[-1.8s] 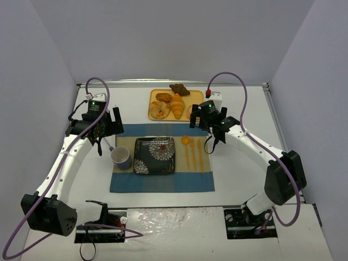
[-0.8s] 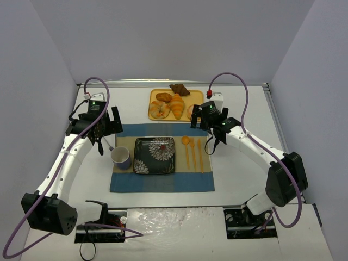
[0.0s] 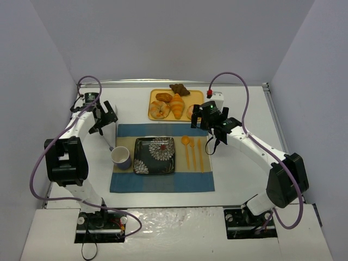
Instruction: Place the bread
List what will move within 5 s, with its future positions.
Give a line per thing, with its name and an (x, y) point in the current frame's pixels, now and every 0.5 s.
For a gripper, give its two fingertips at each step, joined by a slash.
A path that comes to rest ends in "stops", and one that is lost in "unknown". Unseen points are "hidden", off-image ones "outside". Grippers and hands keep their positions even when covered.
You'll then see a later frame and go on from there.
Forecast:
metal tongs: (108, 128) (108, 128) (108, 128) (108, 128) (108, 128) (108, 128) (108, 128) (108, 128) (107, 127) (101, 119) (96, 115)
left gripper: (79, 112)/(106, 101) (83, 116)/(107, 104) (86, 120)/(109, 108) (87, 121)/(109, 109) (87, 121)/(109, 109) (88, 121)/(110, 110) (89, 121)/(111, 110) (93, 117)/(108, 110) (98, 115)/(104, 111) (91, 104)/(98, 101) (85, 98)/(93, 95)

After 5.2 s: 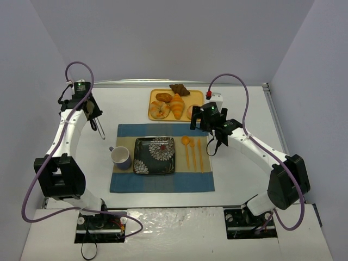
ring-shaped twisted bread: (159, 110) (159, 110) (159, 110) (159, 110) (159, 110) (159, 110) (159, 110) (159, 109) (159, 104) (158, 111) (161, 139)
metal tongs: (95, 114) (96, 112) (108, 109) (123, 108) (145, 108) (153, 108) (154, 113) (154, 114) (152, 108) (149, 117) (149, 144)
left gripper: (83, 97)/(91, 94) (82, 96)/(95, 91) (96, 95)/(112, 93) (112, 92)/(128, 92) (137, 95)/(151, 95) (144, 94)/(157, 94) (147, 97)/(159, 98) (148, 98)/(157, 99) (146, 93)/(155, 94) (144, 101)/(154, 102) (147, 129)/(156, 132)
right gripper: (195, 107)/(225, 108) (196, 107)/(226, 109) (197, 107)/(226, 109) (198, 107)/(227, 110) (200, 105)/(230, 109) (202, 105)/(232, 108) (204, 106)/(234, 109) stops

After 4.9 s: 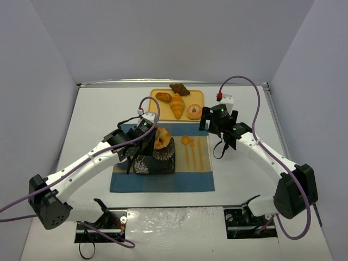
ring-shaped twisted bread: (160, 138) (161, 144) (163, 147) stops
metal tongs: (149, 143) (150, 149) (153, 151) (154, 151) (151, 147) (148, 143) (138, 135) (129, 129) (121, 124) (115, 120) (110, 117)
left gripper: (147, 128)/(156, 131) (148, 134)/(157, 137) (147, 135)/(162, 140) (140, 134)/(165, 141) (136, 129)/(163, 136) (133, 124)/(161, 130) (121, 117)/(150, 120) (109, 112)/(137, 111) (100, 108)/(128, 106) (93, 106)/(121, 103) (87, 104)/(114, 101)

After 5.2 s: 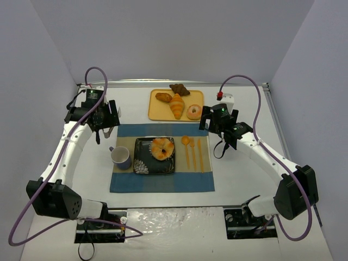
metal tongs: (108, 116) (99, 109) (103, 114) (104, 122) (105, 127) (105, 127) (104, 122) (105, 126) (105, 129) stops
left gripper: (85, 104)/(112, 101) (78, 98)/(101, 92) (85, 105)/(104, 98) (86, 111)/(104, 104) (87, 117)/(105, 110) (85, 116)/(105, 109) (83, 112)/(103, 103) (84, 115)/(105, 107) (83, 121)/(107, 110) (82, 121)/(106, 110) (78, 116)/(103, 105)

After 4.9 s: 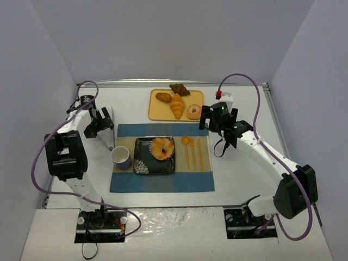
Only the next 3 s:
left gripper: (79, 119)/(104, 108) (75, 110)/(101, 99) (83, 103)/(112, 97) (93, 101)/(124, 98) (97, 101)/(127, 99) (100, 101)/(130, 99) (102, 101)/(132, 100)

